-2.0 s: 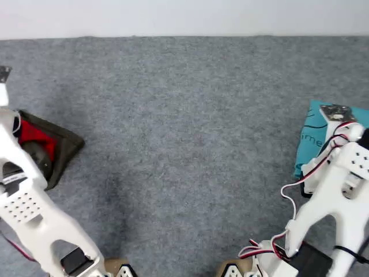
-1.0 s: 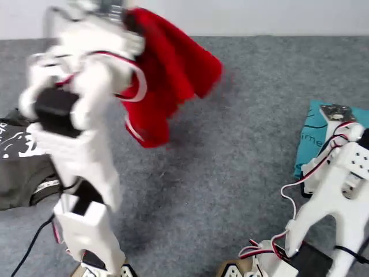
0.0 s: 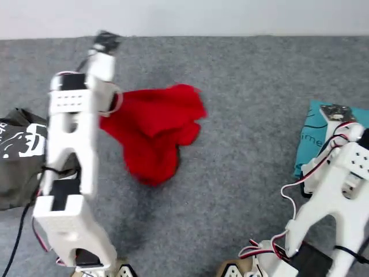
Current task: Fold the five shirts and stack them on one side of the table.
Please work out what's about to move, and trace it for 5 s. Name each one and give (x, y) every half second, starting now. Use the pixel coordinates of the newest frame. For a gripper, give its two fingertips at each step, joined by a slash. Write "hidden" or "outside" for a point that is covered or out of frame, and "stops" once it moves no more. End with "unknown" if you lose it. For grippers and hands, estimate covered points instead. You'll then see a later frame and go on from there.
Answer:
red t-shirt: (156, 128) (138, 131) (120, 134) (120, 134) (120, 134) (120, 134) (120, 134) (120, 134) (120, 135) (129, 140) (138, 144)
left gripper: (101, 119)/(97, 118) (78, 125)/(71, 124) (55, 130)/(45, 130) (59, 151)/(46, 154) (63, 164)/(52, 166) (70, 171)/(59, 173) stops
right gripper: (306, 195)/(303, 186) (274, 171)/(276, 164) (242, 148)/(249, 142) (186, 122)/(195, 117) (157, 122)/(166, 115) (149, 129)/(159, 122) (149, 125)/(160, 117) (143, 135)/(152, 129) (137, 145)/(143, 141) (161, 160)/(167, 155) (186, 174)/(190, 170)

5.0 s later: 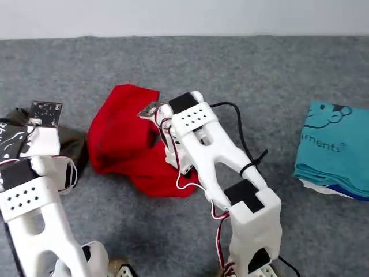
red t-shirt: (138, 144) (142, 144) (140, 147) (140, 147) (140, 147) (149, 144) (168, 149) (175, 156) (182, 163) (181, 164) (173, 167)
left gripper: (72, 173)/(60, 175) (72, 173)/(60, 175) (72, 173)/(60, 175) (72, 173)/(60, 175) (72, 173)/(60, 175) (70, 171)/(59, 174) (77, 168)/(66, 171) (125, 160)/(114, 157) (174, 152)/(163, 144) (157, 140)/(152, 135) (109, 159)/(105, 156)
right gripper: (186, 174)/(190, 170) (188, 168)/(195, 162) (171, 182)/(182, 173) (176, 170)/(187, 163) (182, 175)/(187, 172) (203, 162)/(208, 158) (249, 172)/(253, 167) (254, 181)/(258, 177) (260, 191)/(263, 186) (261, 193)/(264, 188) (266, 192)/(270, 187)

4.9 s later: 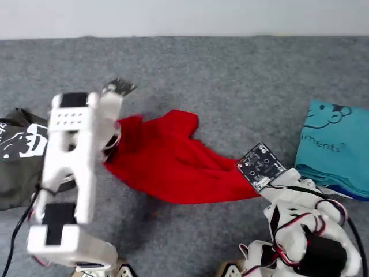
red t-shirt: (174, 164) (171, 178) (168, 178) (168, 178) (168, 178) (168, 178) (169, 177) (184, 154) (187, 148) (189, 160) (188, 173)
left gripper: (110, 154)/(106, 150) (106, 182)/(99, 178) (145, 175)/(130, 165) (162, 182)/(150, 164) (161, 171)/(152, 158) (163, 172)/(158, 164) (165, 165)/(161, 161) (121, 129)/(116, 125) (63, 117)/(49, 116) (36, 123)/(17, 122) (62, 124)/(49, 120)
right gripper: (265, 192)/(269, 187) (271, 194)/(274, 189) (271, 194)/(274, 189) (271, 194)/(274, 189) (271, 194)/(274, 189) (271, 194)/(274, 189) (272, 193)/(275, 188) (314, 153)/(322, 143) (348, 130)/(353, 121) (359, 120)/(368, 115) (325, 111)/(338, 105)

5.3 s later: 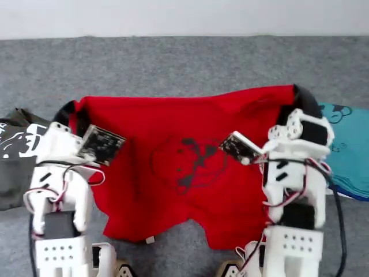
red t-shirt: (184, 164) (187, 149) (186, 128) (188, 149) (189, 163) (189, 167) stops
left gripper: (83, 109)/(74, 102) (91, 98)/(82, 91) (95, 53)/(88, 47) (100, 100)/(95, 95) (102, 134)/(95, 134) (97, 150)/(86, 158) (92, 162)/(77, 181) (108, 138)/(91, 153) (121, 142)/(107, 144) (121, 138)/(110, 140) (112, 133)/(102, 134)
right gripper: (289, 98)/(295, 85) (286, 57)/(291, 43) (283, 45)/(287, 32) (277, 87)/(283, 77) (275, 123)/(283, 112) (275, 151)/(289, 134) (276, 175)/(295, 153) (265, 167)/(276, 156) (249, 150)/(261, 144) (247, 141)/(257, 137) (245, 135)/(255, 132)

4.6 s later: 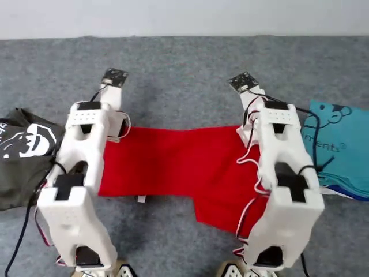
red t-shirt: (189, 170) (189, 169) (189, 168) (189, 168) (189, 167) (189, 167) (189, 167) (189, 167) (189, 167) (188, 165) (184, 160)
left gripper: (120, 137)/(110, 138) (110, 132)/(100, 133) (114, 129)/(106, 132) (116, 123)/(107, 127) (125, 107)/(113, 110) (190, 140)/(180, 134) (231, 199)/(226, 188) (234, 223)/(233, 210) (231, 230)/(231, 221) (238, 216)/(237, 211) (227, 185)/(225, 181)
right gripper: (247, 140)/(257, 136) (244, 134)/(255, 130) (245, 134)/(255, 130) (246, 134)/(255, 130) (254, 130)/(264, 127) (324, 160)/(334, 155) (359, 186)/(365, 180) (363, 190)/(368, 185) stops

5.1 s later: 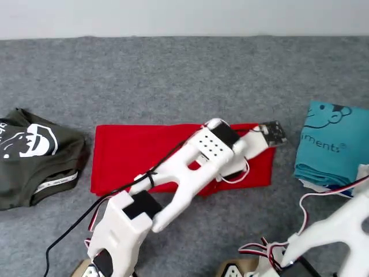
left gripper: (224, 178)/(221, 174) (221, 173)/(218, 168) (219, 168)/(215, 161) (212, 162)/(206, 154) (187, 153)/(178, 146) (162, 143)/(149, 137) (129, 146)/(109, 144) (108, 155)/(91, 154) (104, 161)/(98, 158) (135, 152)/(129, 149) (159, 144)/(155, 141)
right gripper: (363, 190)/(368, 185) (363, 190)/(368, 185) (363, 190)/(368, 185) (363, 190)/(368, 185) (363, 190)/(368, 185) (363, 190)/(368, 185) (359, 193)/(366, 187) (356, 196)/(364, 190) stops

